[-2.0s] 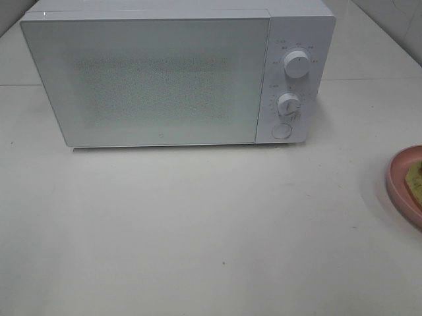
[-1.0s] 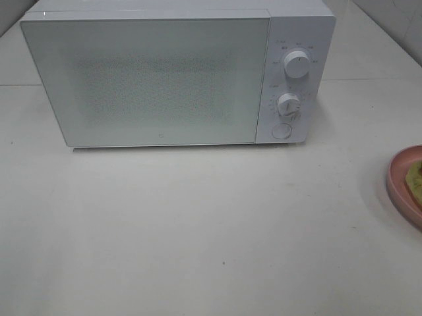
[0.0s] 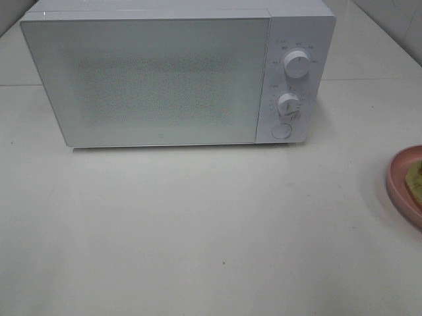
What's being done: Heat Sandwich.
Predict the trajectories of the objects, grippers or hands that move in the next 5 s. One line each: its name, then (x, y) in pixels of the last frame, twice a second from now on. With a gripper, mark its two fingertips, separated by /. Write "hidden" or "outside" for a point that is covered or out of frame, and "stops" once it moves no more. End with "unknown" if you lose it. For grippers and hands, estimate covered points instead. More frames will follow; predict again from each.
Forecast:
black robot gripper: outside outside outside (397, 97)/(396, 76) (379, 127)/(384, 93) (333, 157)/(342, 126) (297, 177)/(309, 151) (302, 162)/(312, 143) (331, 146)/(325, 132) (331, 160)/(326, 150) (323, 164)/(320, 157)

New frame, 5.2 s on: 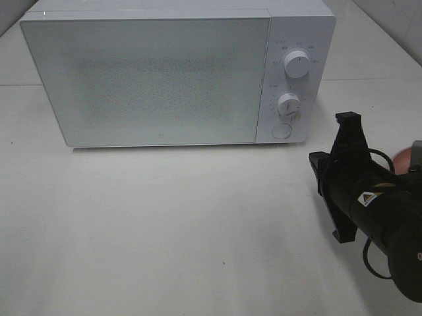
white microwave door: (153, 81) (153, 81) (153, 81) (153, 81) (153, 81) (141, 102) (118, 134) (90, 151) (84, 155) stops
black robot gripper: (318, 163)/(315, 156) (302, 150)/(300, 143) (288, 139)/(287, 133) (285, 137)/(284, 132) (282, 136)/(281, 131) (280, 134)/(280, 130) (280, 134)/(280, 130) (279, 134)/(279, 130) (277, 136)/(277, 132) (279, 141)/(280, 137) (282, 137)/(275, 127)

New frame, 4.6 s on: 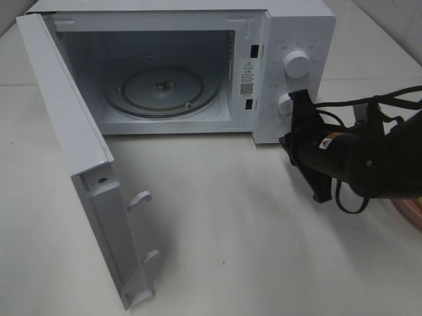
black robot gripper: (282, 142)/(282, 138) (282, 136)/(274, 124) (290, 186)/(288, 174) (329, 187)/(334, 175) (367, 189)/(381, 176) (397, 191)/(418, 177) (389, 198)/(413, 182) (375, 213)/(404, 190) (370, 223)/(400, 197) (391, 215)/(403, 202) (406, 216)/(412, 206)

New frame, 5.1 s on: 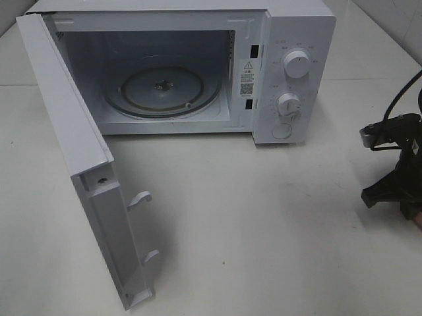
pink plate with sandwich: (421, 191) hidden hidden hidden (419, 184) (406, 184) (374, 185) (335, 188) (294, 192) (273, 201) (257, 188)
black robot gripper: (408, 217)/(414, 207) (414, 213)/(418, 205) (421, 210)/(421, 203) (418, 204)/(421, 198) (400, 208)/(405, 200) (369, 212)/(375, 203) (339, 220)/(344, 210) (313, 233)/(316, 221) (292, 245)/(295, 232) (288, 256)/(288, 243) (286, 240)/(286, 227)

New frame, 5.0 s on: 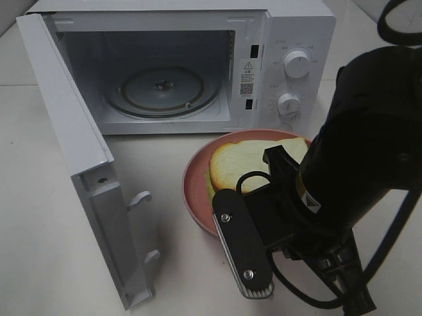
pink plate with sandwich: (257, 188) (250, 186) (242, 187) (225, 168) (207, 143) (195, 128) (185, 119) (175, 108) (171, 96) (172, 92) (174, 84)
black robot gripper: (286, 240)/(286, 227) (286, 231)/(285, 219) (285, 228)/(284, 216) (268, 207)/(267, 195) (249, 179)/(248, 169) (232, 160)/(232, 151) (217, 150)/(216, 141) (200, 139)/(200, 130) (191, 126)/(191, 118) (185, 120)/(185, 113) (184, 113)/(184, 105)

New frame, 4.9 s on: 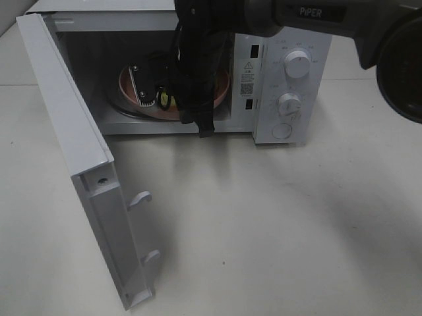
black robot gripper: (184, 114)/(184, 106) (185, 107)/(185, 99) (185, 110)/(185, 102) (189, 118)/(186, 95) (189, 120)/(187, 90) (198, 123)/(195, 89) (210, 128)/(208, 92) (229, 142)/(228, 102) (265, 159)/(269, 121) (310, 175)/(321, 143) (362, 187)/(382, 164)

